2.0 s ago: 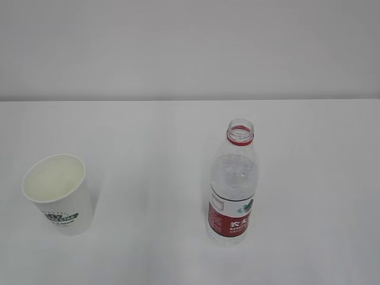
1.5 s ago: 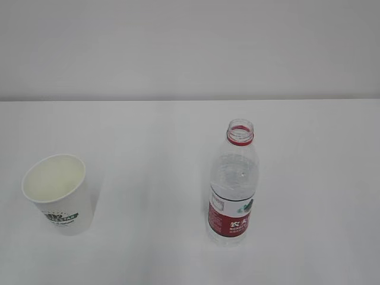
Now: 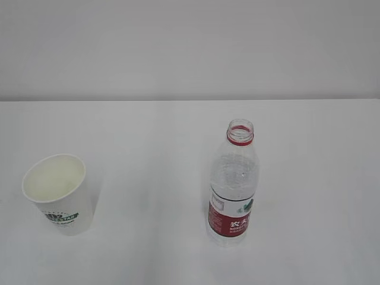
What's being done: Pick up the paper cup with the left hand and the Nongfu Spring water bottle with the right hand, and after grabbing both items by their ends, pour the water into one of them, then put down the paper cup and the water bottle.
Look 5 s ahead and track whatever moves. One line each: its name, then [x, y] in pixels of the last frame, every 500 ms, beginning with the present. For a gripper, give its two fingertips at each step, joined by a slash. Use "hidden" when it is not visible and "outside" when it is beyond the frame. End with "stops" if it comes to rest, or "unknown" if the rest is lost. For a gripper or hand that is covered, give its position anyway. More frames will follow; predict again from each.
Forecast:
robot's right gripper: outside outside outside outside outside outside outside outside outside [374, 34]/outside [364, 100]/outside

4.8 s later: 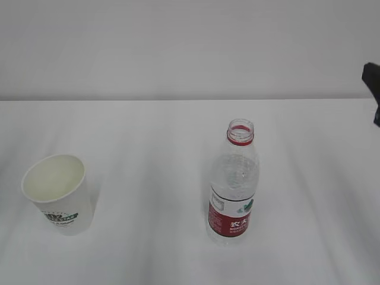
robot's left gripper: outside outside outside outside outside/[16, 184] [10, 182]/[36, 199] [9, 189]/[41, 209] [16, 200]/[45, 223] [16, 214]/[45, 236] [31, 216]/[58, 234] [34, 231]/[60, 249]
robot's right gripper: [368, 70]/outside [364, 145]/outside [363, 174]/outside [362, 174]/outside [348, 182]/outside [336, 188]/[369, 169] [324, 198]/[359, 175] [311, 218]/[342, 188] stops

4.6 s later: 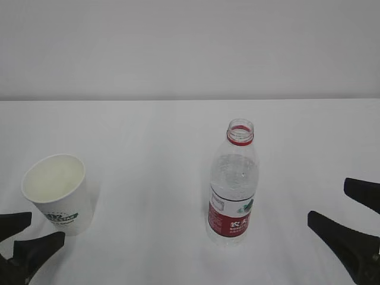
white paper cup: [59, 194] [59, 193] [59, 193] [59, 192] [62, 189] [65, 186] [66, 180] [69, 178] [69, 181] [63, 184] [54, 167]
robot's left gripper: [33, 221]/[60, 238] [34, 230]/[60, 248] [42, 216]/[67, 233] [49, 206]/[74, 223] [53, 193]/[77, 209] [56, 197]/[83, 216] [63, 192]/[89, 210] [71, 181]/[95, 197] [76, 184]/[96, 199] [70, 194]/[89, 210] [63, 170]/[84, 187]

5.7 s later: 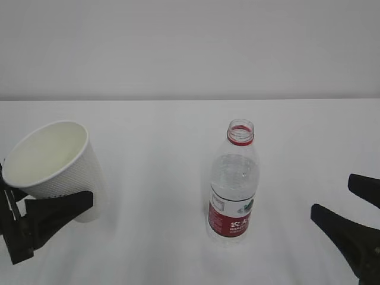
white paper cup: [58, 169] [66, 187] [86, 195] [89, 192] stops
robot's left gripper: [73, 171]/[89, 195] [82, 189]/[95, 216] [101, 198]/[112, 230] [102, 190]/[114, 220] stops
robot's right gripper: [314, 211]/[345, 184] [311, 219]/[341, 190] [309, 224]/[338, 194] [294, 237]/[319, 208] [279, 246]/[301, 216] [277, 236]/[298, 205] [264, 229]/[286, 196] [254, 229]/[273, 195] [250, 222]/[268, 188] [244, 225]/[259, 191] [240, 219]/[254, 186]

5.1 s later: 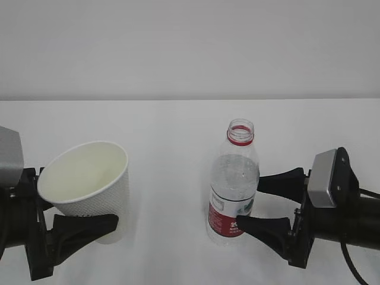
white paper cup: [88, 189] [88, 189] [88, 189] [88, 189] [88, 189] [88, 188] [87, 184] [100, 167] [117, 166] [125, 168] [125, 167]
clear water bottle with red label: [234, 184] [230, 186] [230, 186] [230, 186] [230, 186] [230, 186] [233, 174] [239, 155] [244, 151] stops
robot's left gripper: [102, 190]/[113, 219] [102, 190]/[113, 219] [102, 190]/[113, 219] [102, 190]/[113, 219] [102, 190]/[113, 219] [101, 190]/[113, 218] [101, 184]/[113, 211] [108, 169]/[122, 196] [136, 167]/[148, 197] stops
robot's right gripper: [240, 219]/[254, 186] [214, 216]/[227, 179] [212, 219]/[225, 185] [213, 215]/[224, 186] [213, 215]/[223, 186] [213, 214]/[223, 186] [216, 202]/[227, 174] [220, 182]/[233, 155] [223, 175]/[236, 148] [227, 180]/[241, 154] [227, 180]/[241, 154]

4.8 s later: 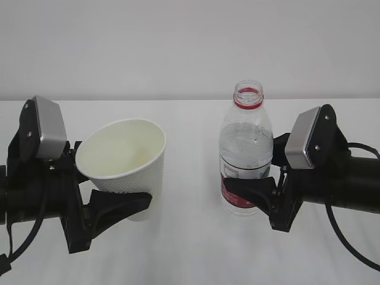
white paper cup: [125, 167] [125, 166] [125, 166] [124, 166] [127, 177] [163, 190] [183, 186] [183, 186] [183, 186] [185, 187] [188, 189]
clear water bottle with red label: [245, 151] [245, 151] [245, 149] [246, 140] [249, 144] [248, 141] [246, 141] [242, 113] [241, 106] [240, 108] [239, 110]
robot's left gripper: [134, 168]/[147, 198] [134, 168]/[147, 198] [134, 168]/[147, 198] [135, 168]/[148, 196] [134, 177]/[147, 206] [164, 190]/[175, 222] [185, 189]/[197, 222] [185, 189]/[197, 222] [186, 189]/[197, 222] [186, 189]/[198, 222] [191, 190]/[203, 224]
robot's right gripper: [227, 180]/[241, 154] [227, 180]/[241, 154] [226, 179]/[239, 152] [225, 170]/[240, 144] [230, 172]/[245, 148] [230, 170]/[245, 146] [230, 170]/[244, 144] [229, 145]/[242, 117] [229, 137]/[241, 107] stops

